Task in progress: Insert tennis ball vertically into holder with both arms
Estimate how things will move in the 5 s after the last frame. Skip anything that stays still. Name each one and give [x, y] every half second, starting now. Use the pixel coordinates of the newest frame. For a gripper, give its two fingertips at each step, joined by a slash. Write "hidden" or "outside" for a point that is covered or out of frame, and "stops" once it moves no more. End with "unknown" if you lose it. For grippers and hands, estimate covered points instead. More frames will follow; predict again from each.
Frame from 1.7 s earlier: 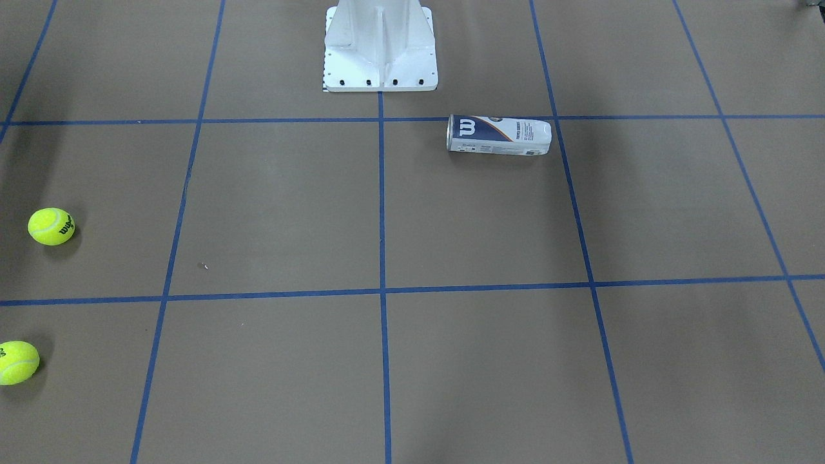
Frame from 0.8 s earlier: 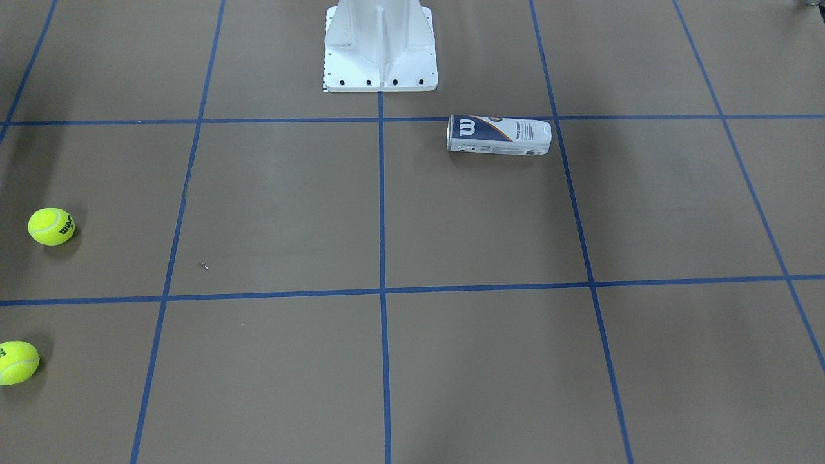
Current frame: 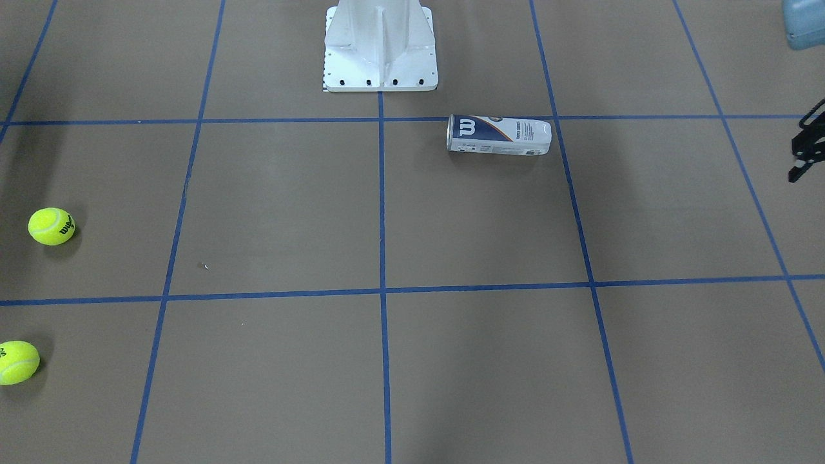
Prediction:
robot's left gripper: outside/[764, 180] [652, 178]/[609, 139] [509, 151]/[489, 106] [469, 153]/[459, 114] [460, 148]/[454, 111] [453, 145]/[449, 109] [457, 143]/[452, 108] [455, 139]/[452, 105] [454, 141]/[451, 107] [455, 147]/[452, 113] [449, 149]/[446, 115]

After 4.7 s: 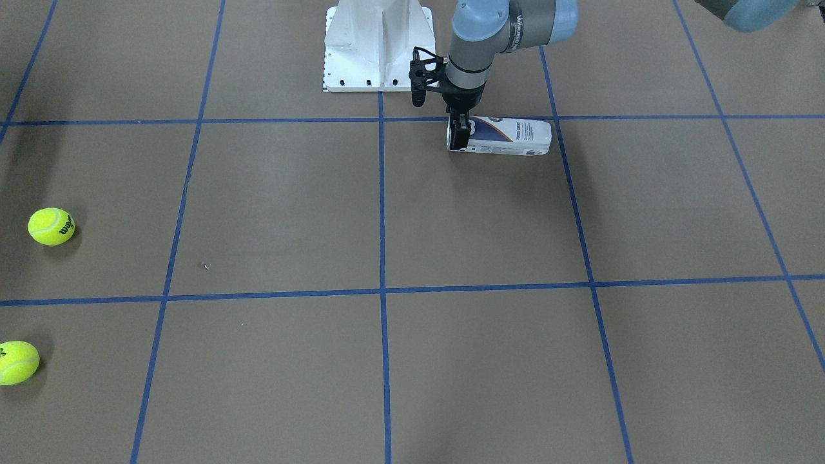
white and navy tennis ball can: [499, 135] [499, 135] [499, 135] [495, 134] [477, 130] [435, 131] [376, 136] [358, 152] [353, 170] [372, 192] [386, 205]
robot's left gripper: [452, 148]/[449, 114] [449, 149]/[446, 115] [449, 149]/[446, 116] [448, 147]/[446, 118] [435, 141]/[433, 113] [385, 131]/[378, 103] [345, 128]/[325, 100] [343, 150]/[311, 119] [358, 162]/[323, 130] [385, 188]/[347, 160] [407, 198]/[366, 172]

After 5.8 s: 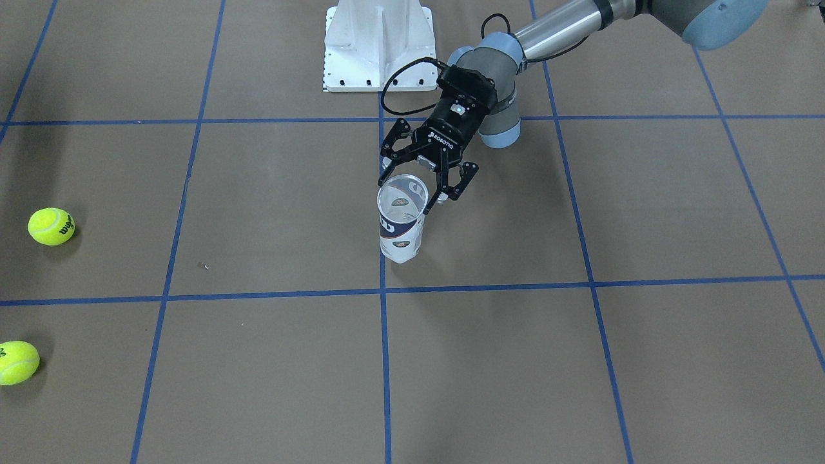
robot's left gripper: [425, 209]/[385, 184] [427, 211]/[387, 186] [430, 213]/[390, 188] [432, 214]/[393, 190] [432, 214]/[393, 190] [435, 214]/[392, 187] [439, 214]/[390, 184] [435, 209]/[387, 178] [447, 194]/[397, 157] [499, 183]/[457, 144] [515, 196]/[476, 161]

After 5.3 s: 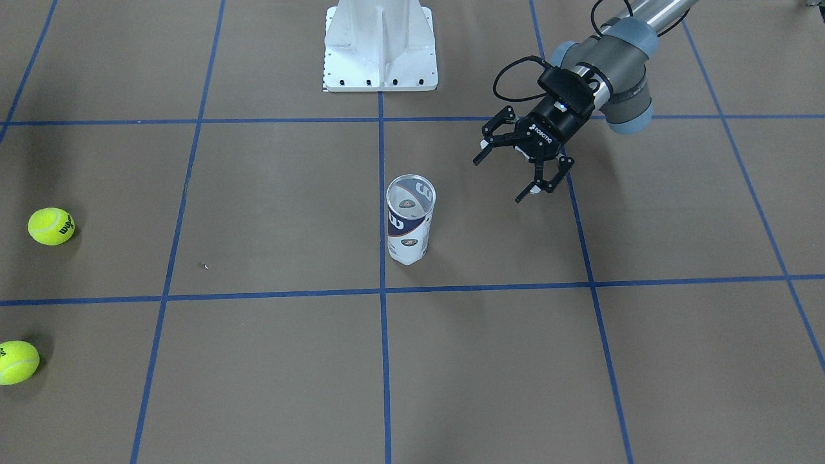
yellow tennis ball: [52, 227] [52, 227] [52, 227] [52, 227] [52, 227] [52, 227] [52, 227] [52, 227] [52, 229] [43, 238] [33, 248]
robot's left gripper: [515, 200]/[477, 166] [514, 203]/[475, 168] [512, 206]/[474, 171] [509, 206]/[471, 172] [510, 208]/[472, 174] [512, 210]/[473, 176] [512, 210]/[473, 176] [512, 211]/[473, 177] [510, 211]/[472, 177] [508, 216]/[470, 182] [488, 225]/[454, 192]
robot's right gripper: outside [9, 183]/outside [45, 190]/outside [52, 199]/[1, 206] [64, 210]/[13, 218] [72, 212]/[22, 220] [80, 224]/[30, 231] [80, 227]/[33, 234] [77, 229]/[41, 236] [67, 241]/[30, 249] [57, 251]/[19, 261]

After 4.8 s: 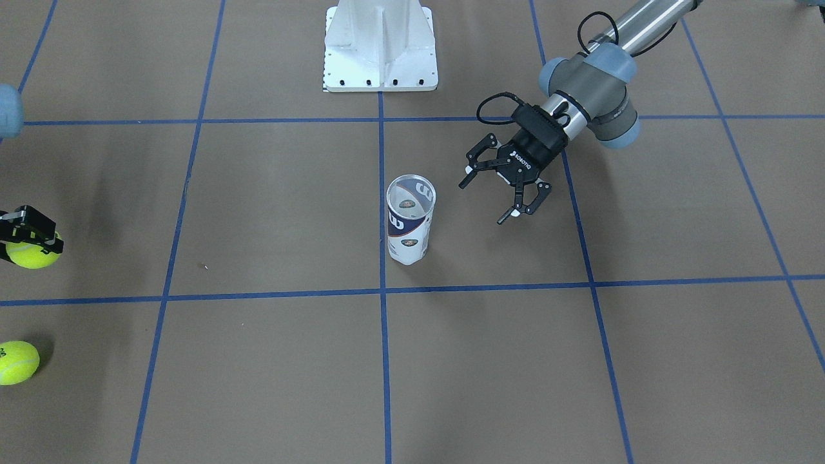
robot's left gripper: [495, 223]/[460, 190] [461, 225]/[430, 192] [446, 227]/[416, 193] [433, 237]/[402, 204] [435, 239]/[403, 207] [439, 244]/[406, 213] [435, 243]/[403, 212] [430, 241]/[398, 210] [426, 246]/[393, 215] stops

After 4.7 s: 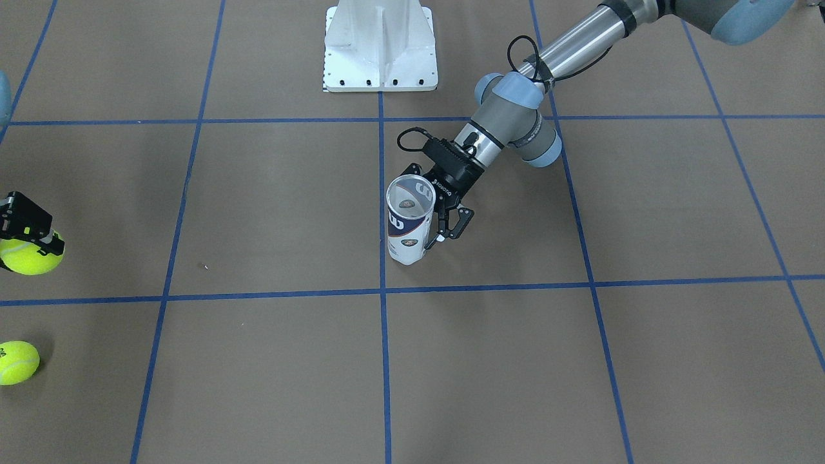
yellow tennis ball: [31, 251] [39, 248] [73, 240] [155, 221] [237, 202] [307, 188] [348, 187] [378, 185] [401, 183] stops
robot's right gripper: [61, 249]/[21, 264] [65, 248]/[25, 263] [108, 238]/[68, 252] [203, 212]/[165, 225] [273, 193]/[235, 207] [342, 190]/[302, 203] [391, 189]/[351, 202] [419, 187]/[380, 199] stops

